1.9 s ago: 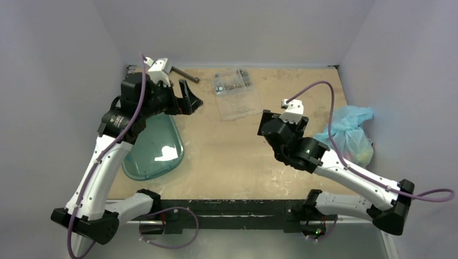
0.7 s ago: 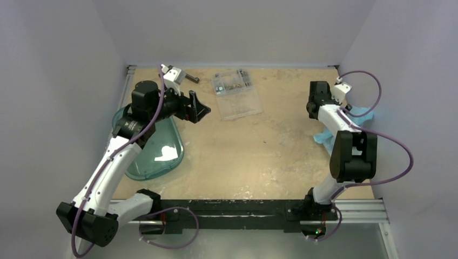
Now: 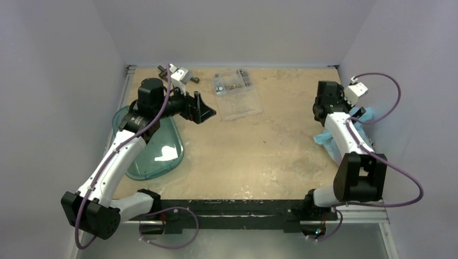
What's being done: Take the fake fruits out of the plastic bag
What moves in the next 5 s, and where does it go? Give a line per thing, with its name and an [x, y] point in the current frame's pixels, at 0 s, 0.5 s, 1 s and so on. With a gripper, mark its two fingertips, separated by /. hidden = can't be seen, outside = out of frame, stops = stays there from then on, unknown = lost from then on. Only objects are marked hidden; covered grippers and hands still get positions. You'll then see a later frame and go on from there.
light blue plastic bag: [347, 137] [341, 137] [322, 136] [272, 136] [248, 150] [235, 162] [231, 168] [230, 169] [232, 168] stops
robot's left gripper: [201, 103]/[216, 112] [205, 106]/[218, 114] [212, 111]/[223, 119] [214, 113]/[225, 121] [218, 116]/[229, 125] [217, 119]/[229, 127] [210, 131]/[222, 138] [210, 159]/[223, 163] [210, 165]/[218, 168] [217, 168]/[226, 173] [220, 168]/[221, 168]
robot's right gripper: [341, 105]/[356, 121] [339, 122]/[350, 134] [319, 121]/[321, 122] [270, 132]/[271, 132] [243, 150]/[246, 146] [233, 171]/[239, 160] [225, 176]/[229, 171] [221, 171]/[225, 167] [233, 164]/[246, 160] [244, 147]/[252, 146] [234, 160]/[248, 152]

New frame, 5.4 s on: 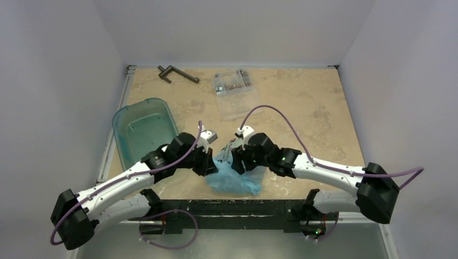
light blue plastic bag: [235, 169] [234, 165] [236, 159] [238, 153] [237, 153] [236, 154] [236, 153] [239, 152] [247, 152] [248, 155] [248, 157]
robot's left gripper: [217, 170]/[218, 170] [217, 166]/[217, 167] [217, 140]/[227, 148] [221, 143]/[231, 150] [217, 156]/[217, 157] [220, 155]/[221, 156] [222, 156]/[223, 157] [223, 155]/[223, 155] [221, 153]/[222, 154] [230, 138]/[241, 147] [238, 142]/[245, 147]
robot's right gripper: [232, 167]/[242, 159] [242, 150]/[243, 150] [245, 136]/[246, 136] [247, 135]/[247, 135] [257, 138]/[258, 138] [234, 152]/[249, 150] [234, 148]/[245, 149] [246, 142]/[247, 142] [276, 131]/[277, 131] [273, 135]/[274, 135] [273, 135]/[274, 135]

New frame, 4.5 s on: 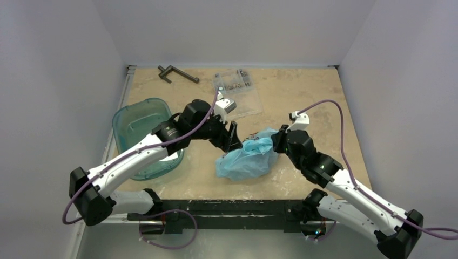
light blue plastic bag: [248, 155] [248, 157] [250, 152] [248, 156] [247, 158] [245, 157] [242, 157] [239, 155] [238, 155] [238, 153] [244, 138]
robot's left gripper: [231, 137]/[242, 146] [239, 142]/[245, 146] [229, 142]/[229, 142] [231, 146]/[231, 146] [231, 147]/[232, 147] [233, 138]/[234, 138] [232, 139]/[233, 139] [225, 141]/[227, 142] [226, 126]/[239, 135] [232, 126]/[247, 138] [234, 117]/[235, 118]
robot's right gripper: [273, 135]/[274, 135] [273, 135]/[274, 135] [285, 138]/[286, 138] [267, 133]/[284, 131] [247, 143]/[265, 131] [252, 143]/[271, 128] [241, 149]/[257, 134] [253, 134]/[254, 133] [251, 134]/[252, 133] [252, 133]/[253, 133] [261, 127]/[262, 127]

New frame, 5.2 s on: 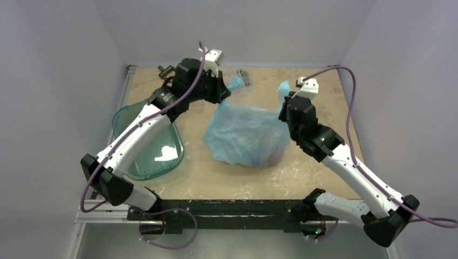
light blue plastic bag: [248, 131] [243, 117] [237, 140] [238, 140] [239, 142] stops
robot's left gripper: [230, 93]/[230, 93] [230, 93]/[231, 94] [226, 142]/[226, 142] [228, 148]/[229, 148] [226, 160]/[229, 161] [222, 156]/[230, 162] [232, 127]/[244, 137] [233, 143]/[245, 151] [219, 137]/[233, 148] [227, 143]/[239, 150] [238, 139]/[249, 147]
robot's right gripper: [284, 103]/[285, 103] [278, 96]/[281, 96] [261, 138]/[281, 139] [255, 149]/[269, 156] [253, 154]/[261, 159] [250, 151]/[253, 153] [252, 154]/[252, 154] stops

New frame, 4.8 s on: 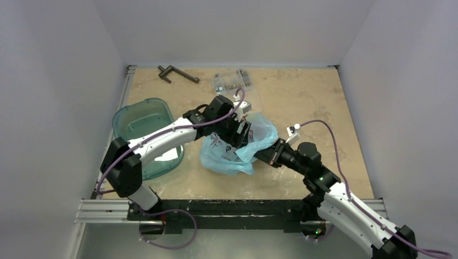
light blue plastic bag: [238, 145] [238, 143] [242, 133] [243, 131] [240, 130] [240, 130] [239, 130] [239, 129] [239, 127] stops
robot's left gripper: [236, 139]/[248, 147] [241, 140]/[242, 140] [229, 95]/[230, 95] [227, 94]/[230, 94] [212, 128]/[226, 135] [211, 138]/[226, 145] [202, 141]/[220, 148] [203, 142]/[220, 148] [203, 143]/[220, 149] [204, 144]/[221, 150] [207, 142]/[224, 149]
robot's right gripper: [253, 154]/[254, 154] [254, 154]/[254, 154] [269, 156]/[270, 156] [262, 167]/[262, 167] [253, 154]/[266, 154] [256, 134]/[274, 126] [227, 136]/[248, 133] [228, 124]/[250, 122] [233, 121]/[255, 119] [230, 118]/[245, 117] [236, 109]/[237, 109]

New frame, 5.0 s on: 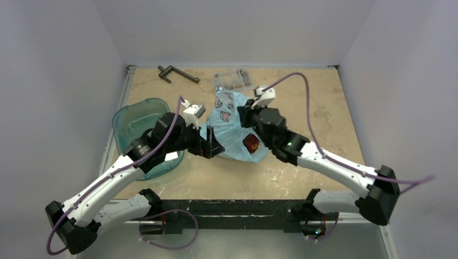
light blue plastic bag: [235, 128] [240, 136] [242, 138] [245, 140] [244, 140] [244, 140] [245, 139] [247, 139] [252, 134] [261, 125] [260, 138]
dark red fake fruit: [250, 143] [251, 148] [251, 148] [253, 151] [253, 152] [253, 152] [253, 152] [255, 153] hidden hidden hidden
bright red fake fruit: hidden hidden hidden [258, 141] [259, 140] [259, 138] [259, 138] [261, 140] [261, 137] [271, 134] hidden
yellow fake fruit: hidden hidden [240, 120] hidden hidden [235, 131] hidden hidden [249, 124] [264, 125] hidden
robot's left gripper: [207, 142]/[224, 149] [220, 130]/[240, 140] [224, 132]/[243, 142] [226, 127]/[249, 134] [230, 127]/[252, 132] [230, 136]/[238, 140] [224, 140]/[242, 149] [228, 140]/[247, 147] [237, 134]/[237, 134] [257, 102]/[257, 103] [214, 136]/[228, 141]
robot's right gripper: [238, 107]/[239, 107] [241, 116]/[241, 116] [248, 113]/[248, 113] [250, 113]/[250, 113] [256, 115]/[256, 116] [261, 118]/[262, 118] [262, 115]/[262, 115] [263, 117]/[264, 117] [275, 118]/[276, 118] [299, 100]/[300, 100] [263, 150]/[263, 150]

